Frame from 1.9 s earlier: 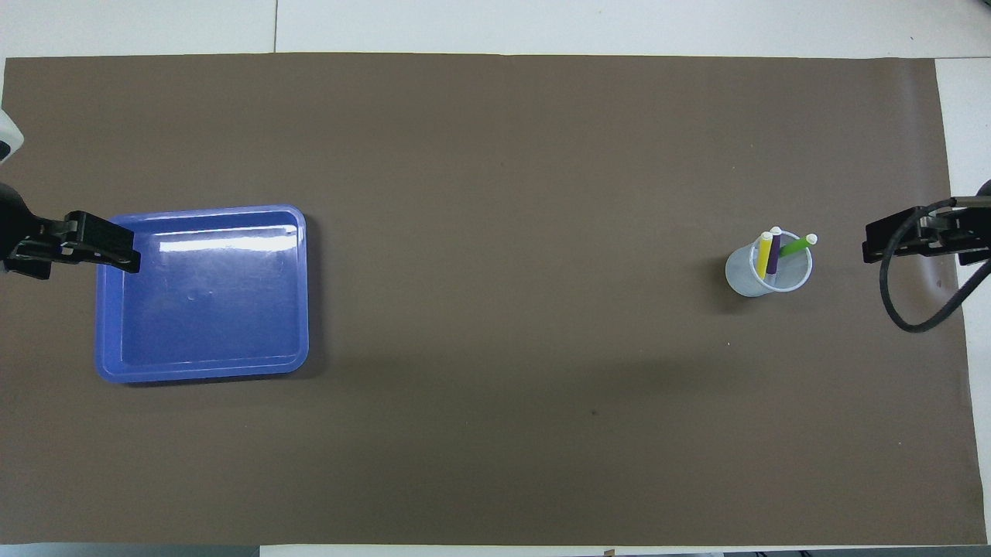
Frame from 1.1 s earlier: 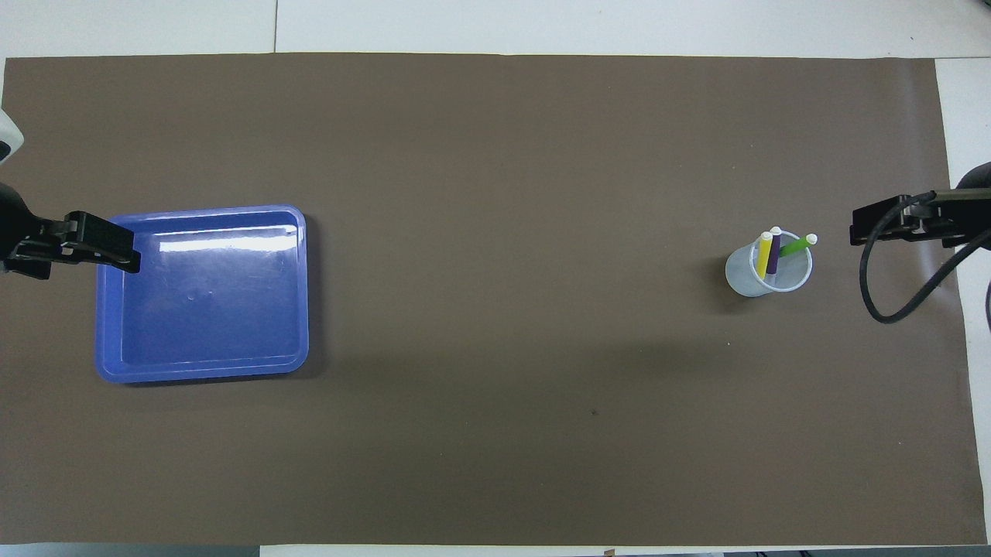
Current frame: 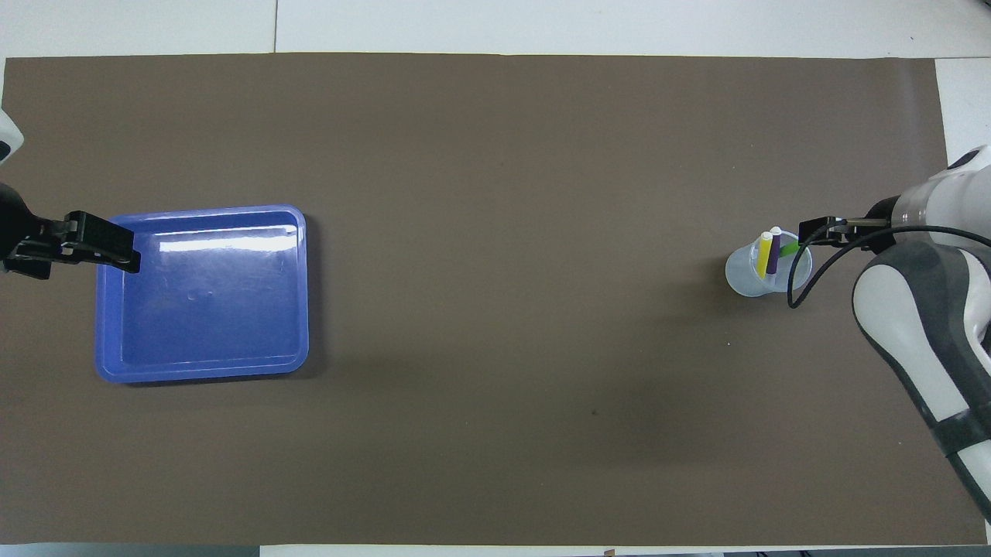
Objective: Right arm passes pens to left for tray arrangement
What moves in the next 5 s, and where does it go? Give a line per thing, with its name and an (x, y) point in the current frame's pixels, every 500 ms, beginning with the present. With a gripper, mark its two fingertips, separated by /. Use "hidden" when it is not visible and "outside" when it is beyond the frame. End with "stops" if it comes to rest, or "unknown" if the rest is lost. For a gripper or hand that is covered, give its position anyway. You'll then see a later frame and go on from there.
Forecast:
green pen: (783, 252) (783, 252) (783, 254) (786, 252) (817, 250) (754, 240) (605, 212) (457, 179) (404, 181) (387, 190) (386, 191)
robot's left gripper: (133, 261)/(49, 267) (133, 261)/(49, 267) (133, 261)/(49, 267) (133, 261)/(49, 267) (133, 261)/(49, 267) (133, 264)/(50, 270) (123, 275)/(38, 282) (182, 225)/(127, 287) (271, 153)/(268, 246) (323, 154)/(339, 242) (346, 151)/(364, 233)
robot's right gripper: (867, 241)/(807, 237) (843, 243)/(792, 238) (836, 240)/(793, 236) (816, 236)/(805, 235) (864, 228)/(851, 227) (816, 226)/(803, 222) (626, 203)/(618, 192) (496, 181)/(492, 166) (445, 185)/(442, 169) (428, 196)/(425, 180) (427, 197)/(424, 180)

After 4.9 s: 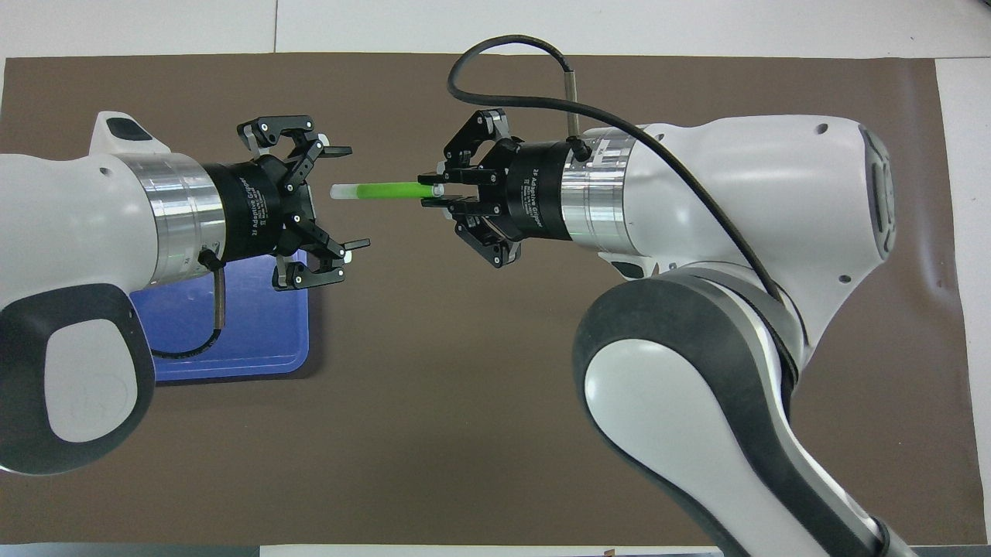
green pen: (387, 190) (383, 194) (379, 198) (379, 195) (379, 193) (377, 192) (362, 186) (296, 192) (223, 244) (206, 277) (219, 282)
robot's left gripper: (341, 151)/(359, 235) (355, 152)/(372, 228) (365, 171)/(373, 204) (365, 173)/(371, 199) (368, 179)/(372, 196) (368, 179)/(372, 196) (359, 173)/(363, 190) (290, 178)/(291, 194) (212, 222)/(207, 234) (214, 264)/(205, 269) (243, 263)/(233, 265)
robot's right gripper: (427, 197)/(425, 180) (422, 201)/(419, 185) (418, 204)/(415, 188) (418, 202)/(415, 185) (419, 198)/(416, 181) (420, 200)/(416, 177) (455, 231)/(436, 144) (547, 212)/(520, 132) (649, 203)/(608, 139) (769, 225)/(707, 194) (819, 236)/(749, 224)

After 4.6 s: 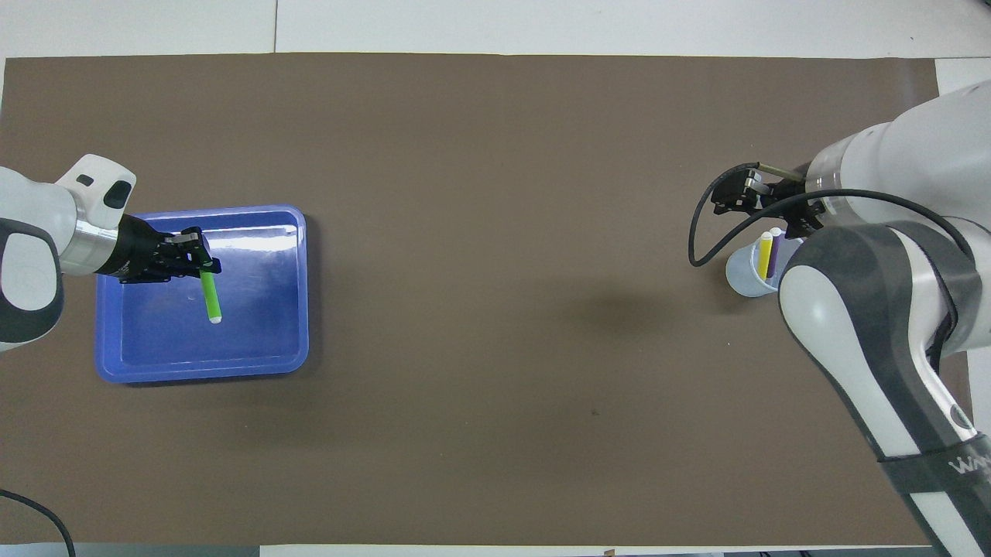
green pen: (208, 283) (223, 282) (239, 280) (252, 278) stops
robot's left gripper: (219, 263)/(210, 267) (248, 263)/(238, 265) (249, 261)/(240, 263) (260, 258)/(225, 264) (263, 255)/(214, 265) (260, 250)/(210, 261) (225, 237)/(168, 254) (187, 248)/(124, 278) (187, 255)/(123, 286) stops
robot's right gripper: (789, 228)/(723, 205) (823, 237)/(754, 225) (820, 235)/(761, 214) (789, 239)/(734, 211) (803, 257)/(745, 227) (786, 252)/(759, 237) (787, 244)/(758, 228) (791, 243)/(764, 227) (784, 240)/(771, 231) stops

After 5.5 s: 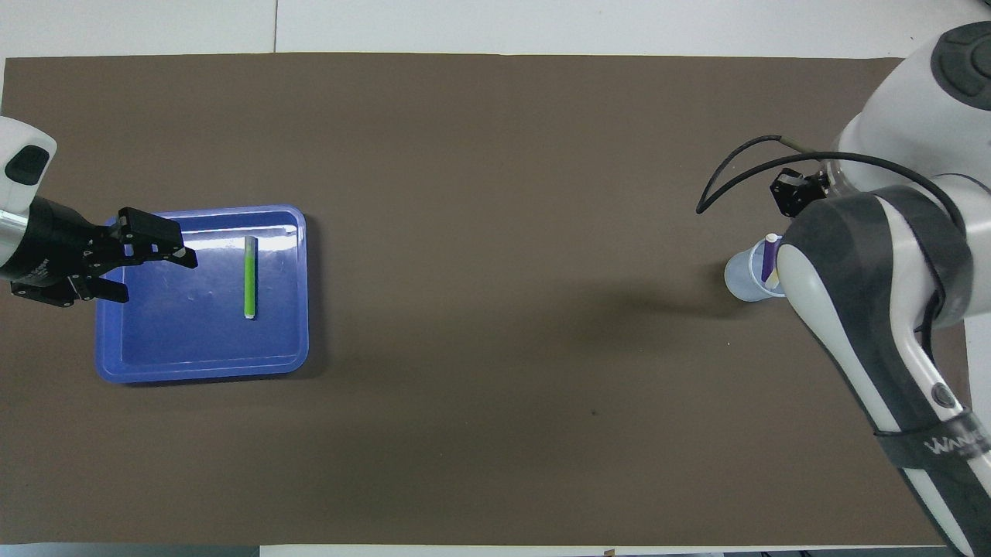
yellow pen: (790, 251) (735, 246) (586, 217) (430, 215) (357, 204) (327, 214) (317, 228) (314, 234) (314, 234) (313, 231) (309, 226)
robot's left gripper: (191, 257)/(128, 290) (210, 230)/(167, 289) (195, 201)/(167, 277) (194, 180)/(185, 270) (262, 193)/(275, 292) (293, 190)/(321, 284) (305, 179)/(332, 265) (307, 184)/(330, 258) (311, 196)/(327, 245) (316, 213)/(324, 235) (316, 218)/(322, 236)
robot's right gripper: (815, 234)/(803, 227) (777, 225)/(766, 215) (623, 205)/(618, 190) (473, 214)/(471, 196) (402, 202)/(401, 183) (377, 214)/(376, 195) (362, 230)/(361, 211) stops

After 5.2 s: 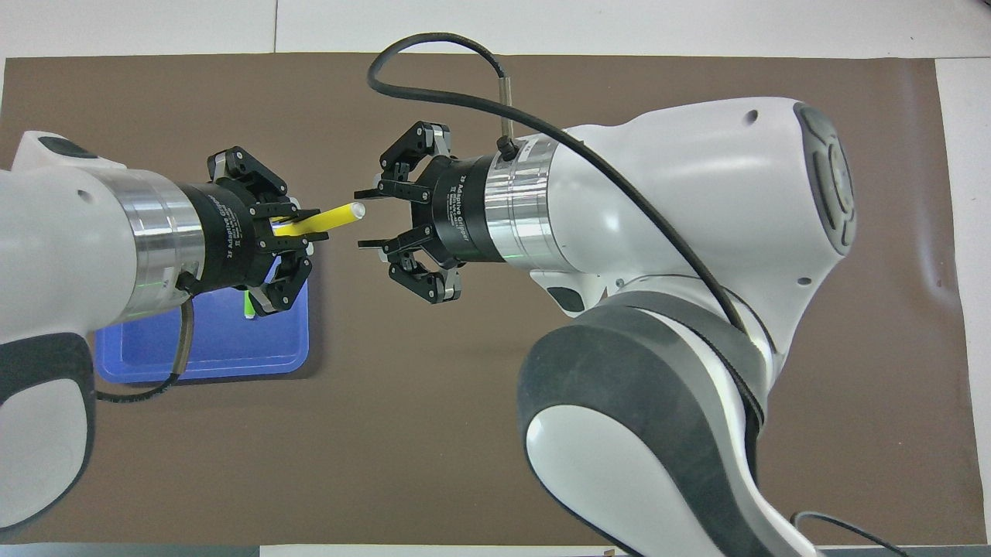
yellow pen: (307, 224) (276, 213) (191, 221) (178, 251) (179, 284) (187, 286) stops
purple pen: hidden hidden hidden hidden hidden (768, 263) (768, 263) (768, 263) (770, 262) (787, 254) (756, 240)
robot's left gripper: (310, 215)/(316, 232) (280, 203)/(285, 220) (192, 205)/(191, 221) (167, 263)/(158, 272) (191, 284)/(180, 287) (202, 286)/(191, 287) (209, 284)/(184, 287) (218, 281)/(166, 287) (200, 271)/(146, 278) (190, 233)/(130, 264) (173, 220)/(126, 287)
robot's right gripper: (365, 239)/(362, 199) (471, 283)/(441, 201) (645, 271)/(586, 218) (783, 257)/(711, 241) (805, 240)/(737, 246) (813, 229)/(756, 246) (805, 227)/(753, 246) (795, 225)/(755, 241) (779, 232)/(768, 236) (800, 209)/(788, 213) (815, 191)/(802, 192)

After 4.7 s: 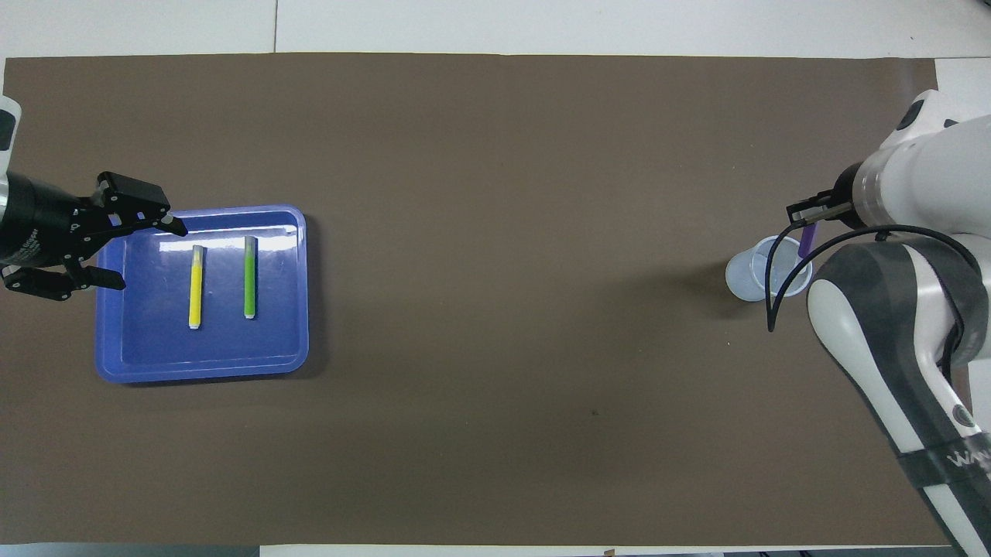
purple pen: (804, 248) (725, 235) (578, 214) (430, 213) (366, 232) (354, 243) (355, 243) (355, 243) (355, 240) (355, 237) (350, 233)
robot's left gripper: (180, 227)/(124, 275) (174, 219)/(131, 289) (175, 211)/(136, 282) (223, 180)/(216, 267) (273, 199)/(291, 286) (300, 195)/(328, 280) (323, 190)/(352, 270) (334, 204)/(351, 252) (337, 212)/(350, 249) (343, 228)/(349, 244) (338, 225)/(344, 242)
robot's right gripper: (822, 202)/(809, 206) (779, 192)/(766, 190) (616, 195)/(607, 185) (473, 194)/(468, 179) (413, 235)/(410, 220) (409, 241)/(405, 225) (409, 241)/(405, 225) (409, 241)/(405, 225) (409, 239)/(405, 224) (410, 235)/(406, 219) (429, 253)/(417, 211)

